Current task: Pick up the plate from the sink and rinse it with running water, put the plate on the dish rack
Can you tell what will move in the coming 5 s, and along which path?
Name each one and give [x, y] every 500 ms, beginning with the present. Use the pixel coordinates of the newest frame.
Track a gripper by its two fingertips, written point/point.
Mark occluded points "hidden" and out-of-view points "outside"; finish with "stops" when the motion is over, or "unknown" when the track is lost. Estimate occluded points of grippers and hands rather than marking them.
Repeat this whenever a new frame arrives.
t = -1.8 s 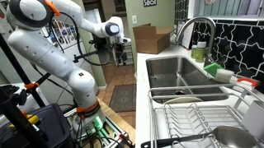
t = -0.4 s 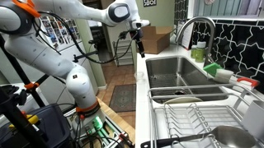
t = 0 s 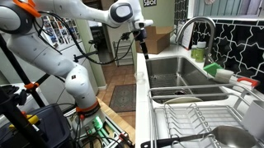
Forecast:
gripper: [148, 59]/[146, 56] [159, 76]/[159, 71] [166, 87]/[163, 80] [168, 88]/[164, 81] [172, 93]/[167, 86] [179, 97]/[173, 90] [181, 100]/[174, 95] [181, 101]/[174, 96] [183, 102]/[176, 96] [182, 102]/[176, 95] [182, 101]/[176, 94]

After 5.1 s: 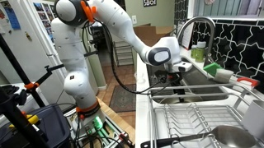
beige plate: [182, 110] [181, 109] [180, 107] [178, 106] [178, 105] [177, 103] [178, 92] [181, 76] [181, 71] [180, 65] [179, 61]
gripper: [182, 101]/[176, 94] [181, 103]/[176, 96] [183, 104]/[178, 98] [182, 103]/[179, 98] [183, 100]/[182, 99] [182, 100]/[181, 99] [180, 90]/[180, 89] [183, 74]/[182, 73] [184, 69]/[183, 68] [181, 67]/[181, 65] [182, 70]/[182, 69]

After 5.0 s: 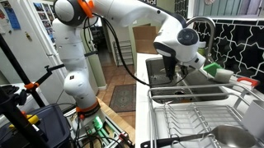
beige plate: [179, 61] [181, 60] [181, 60] [182, 60] [182, 60] [186, 62] stops
gripper: [182, 70]/[182, 69] [182, 69]/[181, 68] [180, 66]/[179, 64] [177, 66]/[176, 64] [180, 63]/[180, 62] [186, 64]/[185, 62] [185, 64]/[185, 63] [181, 64]/[181, 63] [187, 65]/[187, 64] [179, 66]/[179, 65] [181, 67]/[180, 66]

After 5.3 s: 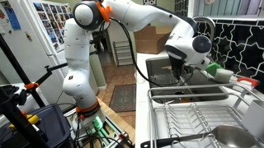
beige plate: [184, 64] [187, 68] [190, 68] [192, 66] [194, 64] [196, 62] [201, 55] [208, 45] [220, 34] [225, 35] [222, 37]
gripper: [183, 68]/[183, 66] [188, 71]/[188, 70] [192, 70]/[192, 69] [196, 64]/[195, 63] [197, 63]/[195, 62] [200, 59]/[199, 58] [205, 51]/[204, 50] [212, 38]/[210, 38] [225, 26]/[223, 26] [230, 28]/[227, 28] [228, 29]/[225, 29]

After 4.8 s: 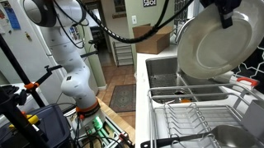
beige plate: [222, 37] [222, 38] [211, 51] [202, 68] [193, 79] [193, 81] [194, 85] [193, 88] [190, 93] [190, 94] [192, 96]
gripper: [229, 28]/[226, 27] [228, 30]/[225, 30] [218, 39]/[215, 39] [211, 57]/[208, 57] [201, 72]/[199, 71] [200, 75]/[198, 74] [202, 78]/[200, 77] [200, 82]/[198, 81] [197, 87]/[195, 86] [197, 88]/[194, 87] [203, 92]/[191, 84]

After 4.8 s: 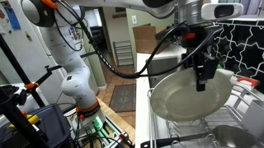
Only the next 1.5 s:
beige plate: [191, 95] [193, 97] [195, 98] [195, 99]
gripper: [201, 91]/[192, 86] [207, 90]/[190, 81] [211, 85]/[192, 76] [206, 39]/[189, 38]

